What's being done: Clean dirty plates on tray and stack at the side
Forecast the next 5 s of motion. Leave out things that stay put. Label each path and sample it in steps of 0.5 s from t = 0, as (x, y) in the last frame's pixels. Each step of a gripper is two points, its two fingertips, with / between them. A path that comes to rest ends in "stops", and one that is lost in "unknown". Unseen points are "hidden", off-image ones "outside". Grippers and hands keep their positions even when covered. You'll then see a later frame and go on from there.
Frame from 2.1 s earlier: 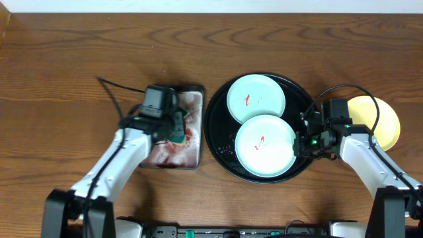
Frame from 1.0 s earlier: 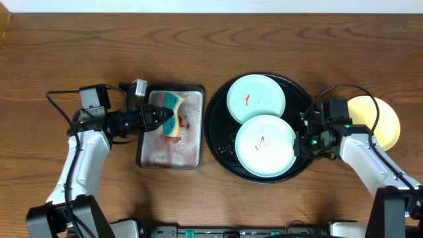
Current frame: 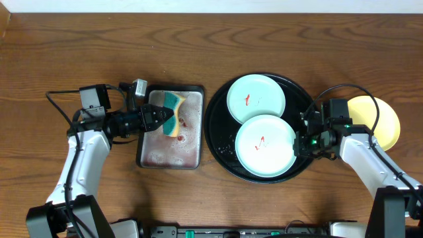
green and yellow sponge: (173, 114) (174, 122) (167, 121) (215, 118) (255, 139) (264, 148) (266, 149) (265, 145) (260, 139) (261, 149) (240, 139)
robot's left gripper: (173, 107)/(174, 107) (177, 113)/(178, 113) (173, 112)/(175, 112) (221, 111)/(223, 112) (274, 145)/(276, 146) (256, 141)/(258, 142) (269, 136)/(271, 137) (267, 149)/(268, 149) (267, 138)/(269, 138) (273, 152)/(274, 153) (255, 130)/(257, 130)

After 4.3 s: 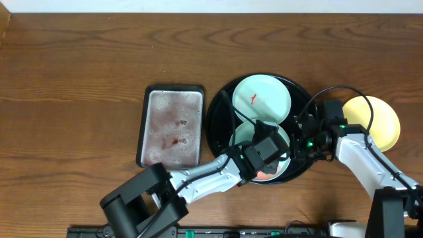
green and yellow sponge: (270, 153) (249, 143) (228, 133) (203, 129) (182, 132) (180, 134) stops
mint plate with red zigzag stain: (260, 150) (260, 150) (260, 150) (260, 149) (260, 149) (260, 149) (260, 150) (270, 141) (280, 131) (278, 131) (270, 123)
robot's left gripper: (276, 152)/(278, 152) (258, 142)/(260, 142) (237, 128)/(239, 128) (208, 120)/(210, 120) (183, 125)/(185, 125) (171, 127)/(192, 126) stops
robot's right gripper: (289, 152)/(289, 152) (288, 152)/(288, 152) (290, 152)/(290, 152) (290, 151)/(290, 151) (290, 151)/(290, 151) (289, 150)/(291, 150) (289, 152)/(290, 152) (292, 145)/(292, 145) (317, 127)/(317, 127) (308, 125)/(308, 125) (297, 118)/(297, 118)

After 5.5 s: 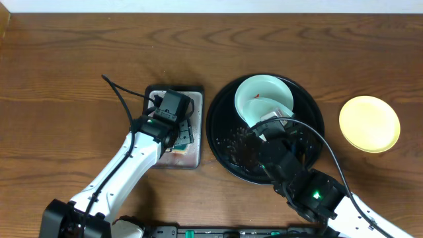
mint plate with red zigzag stain: (270, 120) (271, 119) (273, 117) (275, 114) (325, 107) (363, 114) (370, 118) (372, 121) stops
robot's right gripper: (296, 116)/(296, 116) (296, 115)/(296, 115) (297, 115)/(297, 115) (300, 111)/(300, 111) (352, 118)/(352, 118) (382, 141)/(382, 141) (384, 142)/(385, 149) (355, 115)/(362, 128) (293, 94)/(312, 95) (290, 101)/(303, 103) (290, 105)/(290, 105)

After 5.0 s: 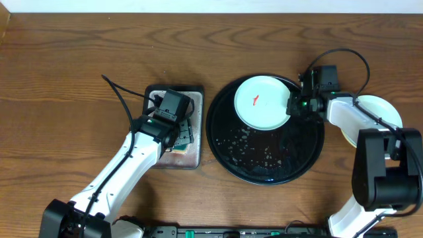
green and yellow sponge: (180, 136) (180, 136) (181, 135) (181, 133) (182, 133) (182, 132) (183, 132) (178, 123) (171, 118) (169, 115) (167, 113)
mint plate with red streak: (263, 103) (264, 123) (264, 132) stops
robot's left gripper: (169, 129)/(192, 127) (169, 129)/(192, 127) (172, 126)/(194, 124) (179, 128)/(187, 128) (170, 125)/(194, 123) (173, 126)/(191, 124) (184, 127)/(185, 127) (182, 115)/(184, 115) (175, 110)/(176, 110) (169, 111)/(170, 111) (166, 106)/(167, 107)
robot's right gripper: (290, 105)/(290, 105) (295, 123)/(295, 123) (292, 138)/(292, 138) stops

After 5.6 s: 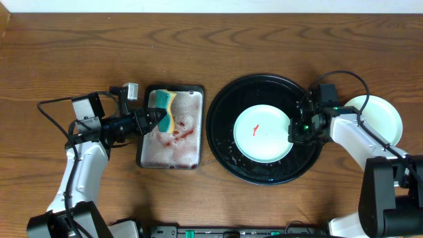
green and yellow sponge: (166, 111) (180, 124) (188, 131) (195, 131) (194, 125) (186, 123) hidden (211, 114) (251, 136) (251, 138) (256, 138)
mint plate with red streak: (264, 134) (264, 134) (264, 134) (264, 134) (264, 134) (264, 134) (262, 135) (253, 142) (251, 143) stops
robot's left gripper: (166, 106)/(166, 107) (184, 119)/(185, 119) (192, 127)/(193, 127) (203, 127)/(205, 127) (198, 117)/(200, 117) (186, 113)/(188, 113) (176, 109)/(178, 109) (216, 110)/(217, 110) (258, 134)/(259, 135) (260, 137)/(261, 137) (244, 129)/(246, 130)
robot's right gripper: (292, 137)/(292, 137) (292, 137)/(292, 137) (292, 137)/(292, 137) (292, 137)/(292, 137) (292, 137)/(292, 137) (292, 137)/(292, 137) (292, 137)/(292, 137) (282, 142)/(282, 142) (279, 142)/(279, 142) stops

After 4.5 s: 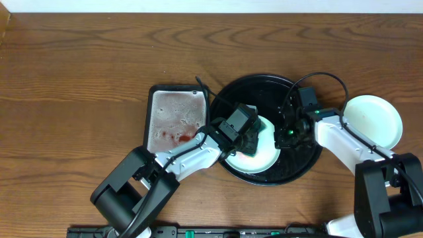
green and yellow sponge: (251, 138) (256, 138) (260, 139) (249, 129) (253, 121) (250, 132) (247, 132) (256, 133) (256, 134) (238, 132) (201, 119)
robot's left gripper: (260, 137)/(261, 137) (244, 129)/(246, 130) (269, 136)/(270, 136) (247, 127)/(248, 127) (259, 117)/(260, 118) (255, 129)/(257, 130) (251, 126)/(252, 127) (266, 124)/(268, 124) (260, 131)/(262, 132) (241, 129)/(243, 129) (195, 115)/(196, 115)

